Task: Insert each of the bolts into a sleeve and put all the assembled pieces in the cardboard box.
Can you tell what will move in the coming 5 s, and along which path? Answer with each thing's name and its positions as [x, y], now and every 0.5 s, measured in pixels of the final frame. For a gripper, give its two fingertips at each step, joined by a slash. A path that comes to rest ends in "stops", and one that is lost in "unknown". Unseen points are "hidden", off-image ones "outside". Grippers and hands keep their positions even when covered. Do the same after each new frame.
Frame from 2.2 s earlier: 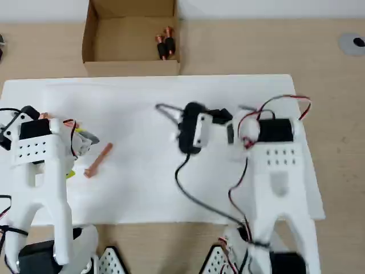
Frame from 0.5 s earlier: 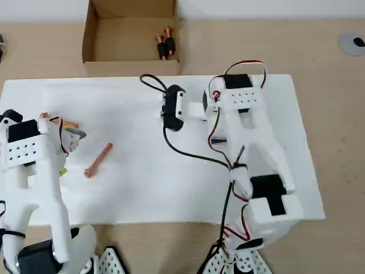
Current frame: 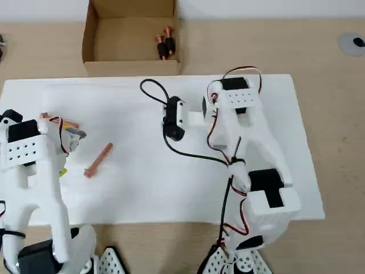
left gripper: [86, 135]/[66, 171] [86, 135]/[66, 171] [86, 137]/[63, 171] [86, 139]/[61, 172] [87, 140]/[58, 172] [87, 140]/[58, 172] [87, 140]/[58, 172] [87, 140]/[58, 172] [87, 140]/[58, 172] [88, 143]/[59, 175] [89, 145]/[59, 175]
right gripper: [214, 115]/[214, 144] [213, 119]/[216, 147] [213, 119]/[216, 151] [213, 119]/[217, 155] [213, 119]/[217, 159] [212, 112]/[214, 149] [213, 115]/[215, 154] [213, 117]/[217, 160] [214, 120]/[218, 165] [217, 119]/[217, 157] [218, 118]/[215, 150]

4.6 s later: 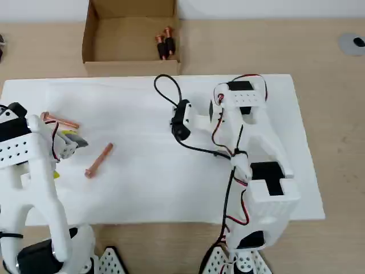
copper bolt: [99, 161] [99, 161] [100, 160] [100, 160] [100, 160] [100, 160] [99, 160] [94, 157] [92, 156] [91, 155] hidden
left gripper: [88, 144]/[59, 175] [89, 146]/[59, 175] [89, 146]/[59, 175] [91, 146]/[60, 173] [104, 148]/[64, 162] [108, 170]/[74, 159] [98, 169]/[81, 158] [94, 162]/[84, 156] [92, 160]/[84, 155] [93, 161]/[80, 155] [97, 168]/[70, 159]
right gripper: [218, 119]/[216, 155] [218, 118]/[215, 149] [217, 116]/[214, 128] [212, 106]/[209, 117] [207, 104]/[202, 115] stops

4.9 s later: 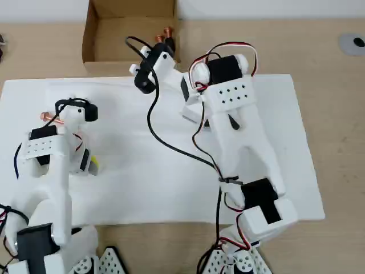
left gripper: [97, 168]/[69, 158] [99, 168]/[72, 161] [95, 164]/[70, 159] [99, 151]/[63, 154] [98, 143]/[63, 159] [97, 142]/[64, 164] [91, 145]/[64, 165] [84, 149]/[63, 163] [83, 148]/[59, 156] [72, 154]/[52, 154] [57, 163]/[44, 154]

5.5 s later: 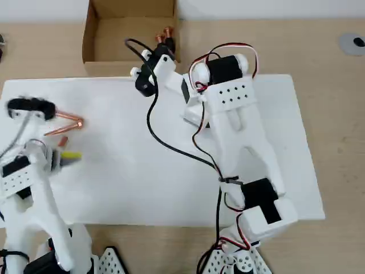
copper bolt: [56, 154] [56, 154] [56, 154] [56, 154] [56, 155] [56, 155] [56, 155] [57, 155] [58, 155] [70, 154] [107, 145]
left gripper: [81, 157]/[41, 159] [67, 139]/[42, 168] [54, 142]/[41, 171] [40, 146]/[40, 173] [36, 152]/[40, 173] [35, 153]/[39, 173] [39, 134]/[45, 176] [42, 139]/[48, 178] [45, 151]/[49, 179] [48, 157]/[50, 181] [52, 150]/[50, 175]

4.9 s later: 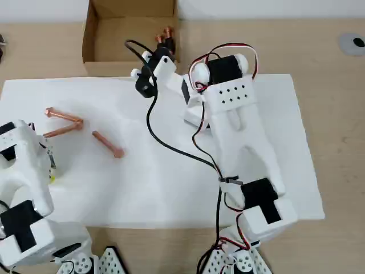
copper bolt: [108, 144] [104, 148] [102, 150] [105, 147] [105, 147] [102, 150] [102, 150] [102, 150] [98, 148] [82, 141] [75, 147]
left gripper: [51, 154]/[52, 180] [55, 133]/[43, 157] [79, 134]/[59, 154] [101, 146]/[81, 159] [108, 143]/[88, 157] [110, 135]/[90, 154] [115, 137]/[96, 156] [114, 145]/[99, 159] [107, 146]/[96, 155] [89, 141]/[80, 141] [75, 150]/[69, 143]
right gripper: [208, 107]/[203, 117] [208, 107]/[203, 117] [209, 107]/[203, 118] [209, 108]/[204, 118] [210, 108]/[205, 118] [213, 108]/[207, 118] [215, 107]/[209, 118] stops

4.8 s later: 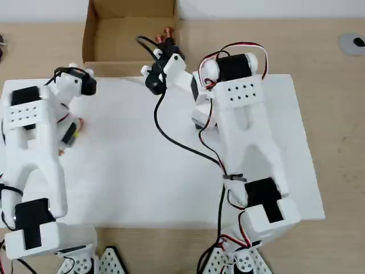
copper bolt: [70, 137] [80, 155] [82, 152] [82, 153] [83, 153] [83, 154] [81, 149] [80, 146] [81, 151] [79, 150] [76, 141]
left gripper: [76, 136]/[67, 131] [75, 163]/[72, 154] [78, 155]/[72, 147] [80, 142]/[70, 142] [83, 147]/[75, 171] [71, 151]/[71, 173] [69, 148]/[69, 160] [70, 144]/[71, 155] [70, 147]/[71, 158] [68, 144]/[68, 155] [64, 135]/[63, 145]
right gripper: [215, 107]/[210, 118] [219, 110]/[214, 120] [220, 118]/[215, 128] stops

